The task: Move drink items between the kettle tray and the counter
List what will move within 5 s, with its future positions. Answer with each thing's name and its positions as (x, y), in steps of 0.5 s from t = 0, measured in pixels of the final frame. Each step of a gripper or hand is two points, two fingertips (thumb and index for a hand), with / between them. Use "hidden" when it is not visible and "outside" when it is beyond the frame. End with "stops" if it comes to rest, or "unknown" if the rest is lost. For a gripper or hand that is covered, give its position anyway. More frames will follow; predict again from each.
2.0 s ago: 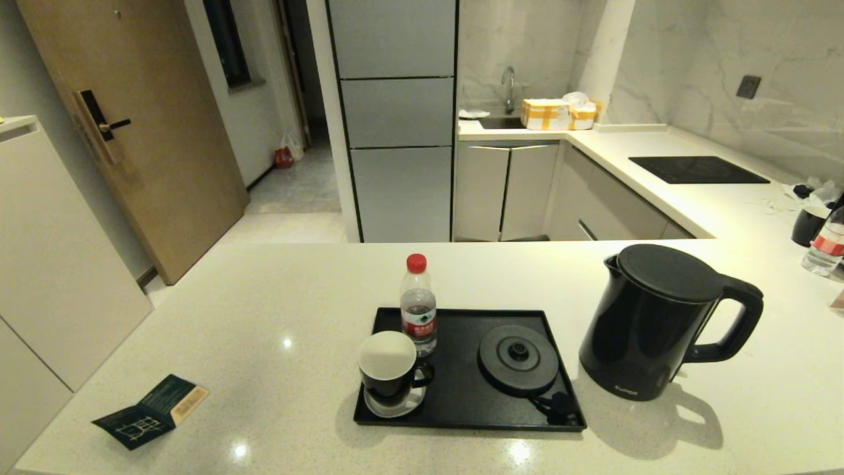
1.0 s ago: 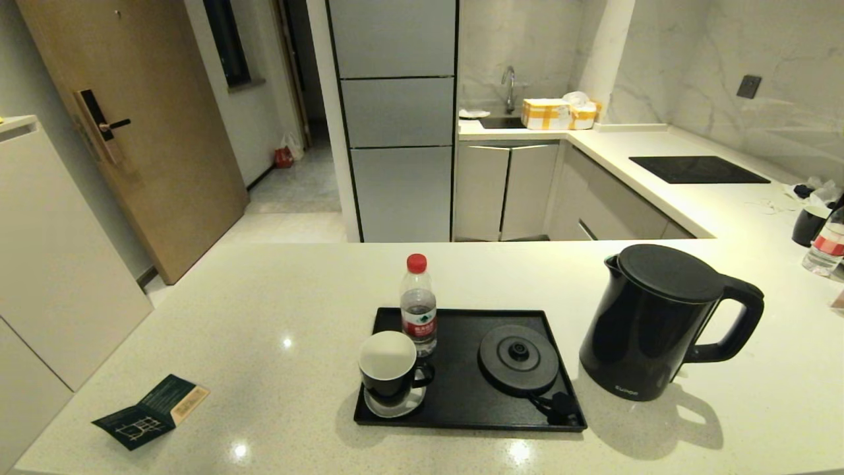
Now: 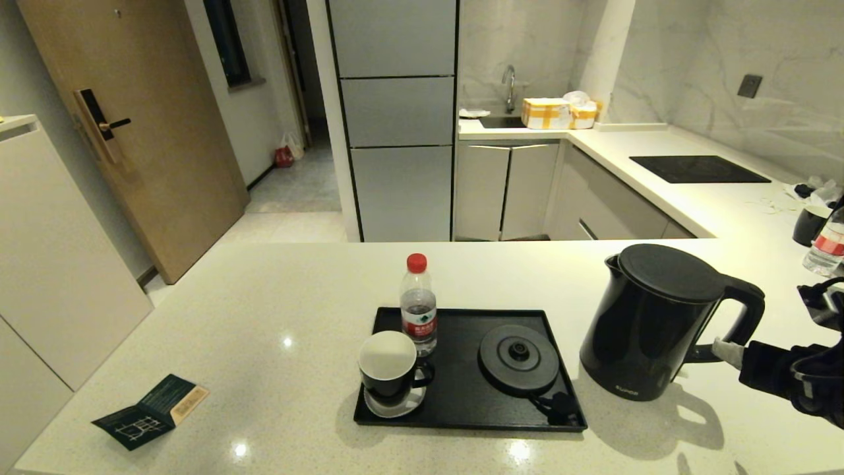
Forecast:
black electric kettle: (662, 321) (662, 321) (662, 321) (662, 319) (666, 319) (680, 323) (684, 289) (616, 266) (563, 277) (541, 298) (543, 300)
robot's right gripper: (710, 350)/(763, 364) (718, 341)/(787, 357) (695, 318)/(762, 331) (691, 315)/(760, 325) (709, 322)/(740, 326) (722, 319)/(738, 322) (731, 277)/(747, 280) (654, 252)/(668, 253) (597, 264)/(610, 265) (577, 280)/(589, 280) (583, 283)/(595, 283)

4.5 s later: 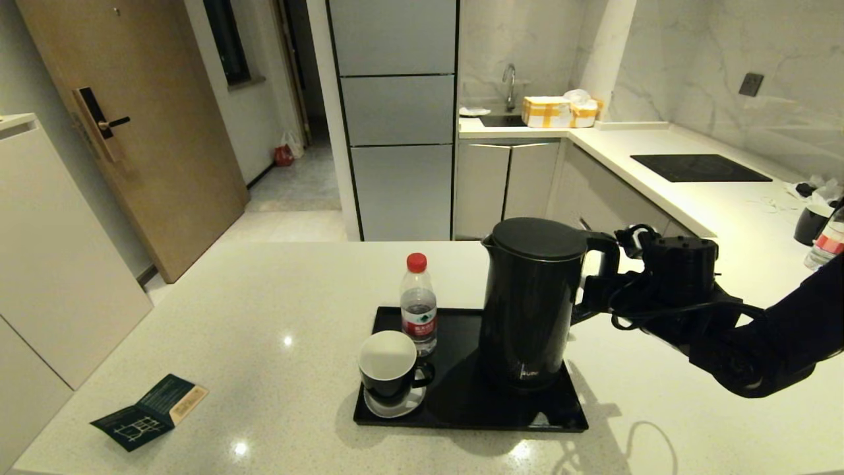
robot's right gripper: (577, 279)/(589, 280) (582, 283)/(594, 283) (586, 288)/(599, 289) (582, 293)/(595, 293) (587, 297)/(600, 296) (590, 300)/(610, 300) (581, 303)/(624, 301) (637, 281)/(698, 282) outside outside outside

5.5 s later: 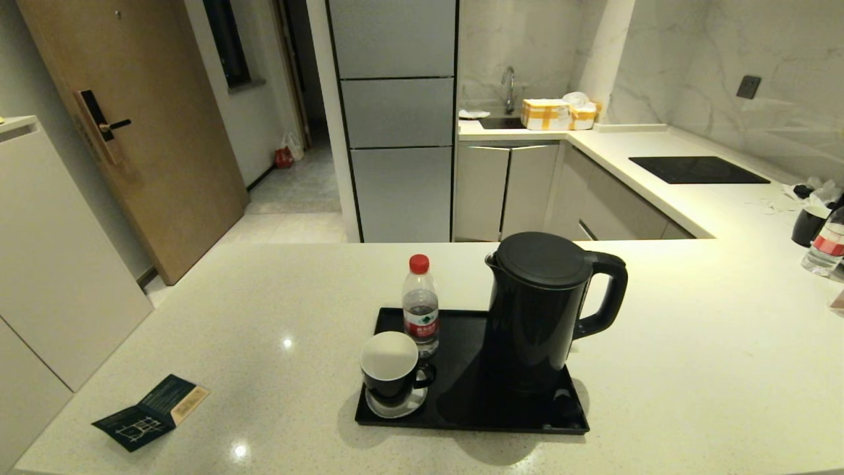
robot's right gripper: outside outside outside outside (769, 363)/(771, 362) (630, 327)/(652, 327) (605, 326)/(649, 325) (584, 299)/(633, 299) (579, 304)/(632, 302) (581, 304)/(632, 302) (599, 305)/(611, 304)

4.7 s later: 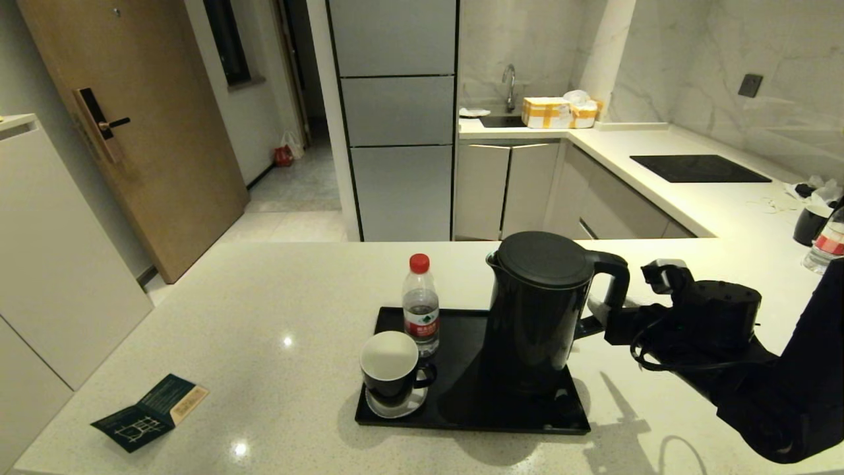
black electric kettle: (546, 310) (550, 306) (554, 303) (559, 298) (596, 296) (655, 303) (702, 310) (709, 315) (701, 318) stops
robot's right gripper: (589, 304)/(623, 303) (598, 306)/(608, 305) (596, 292)/(607, 292) (604, 276)/(615, 276) (639, 278)/(651, 279) (698, 295)/(710, 296) (758, 303)/(772, 306) (753, 327)/(767, 329) (741, 337)/(754, 340) (733, 327)/(747, 328) (716, 329)/(762, 335)

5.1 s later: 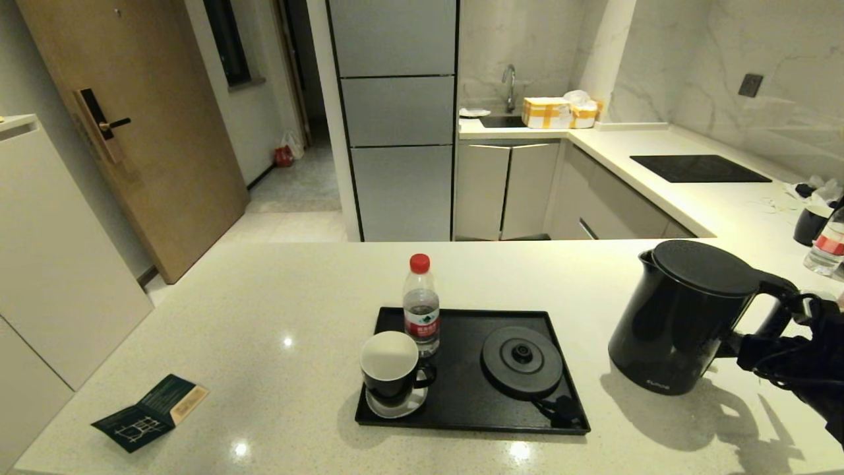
human hand: outside outside outside outside (86, 314)/(72, 322) (68, 311)/(57, 322) (173, 198)/(165, 206) (248, 161)/(247, 169) (292, 118)/(289, 125) outside outside
robot's right gripper: (715, 330)/(764, 337) (720, 335)/(781, 344) (734, 340)/(799, 350) (759, 315)/(832, 324) outside outside outside outside outside outside outside

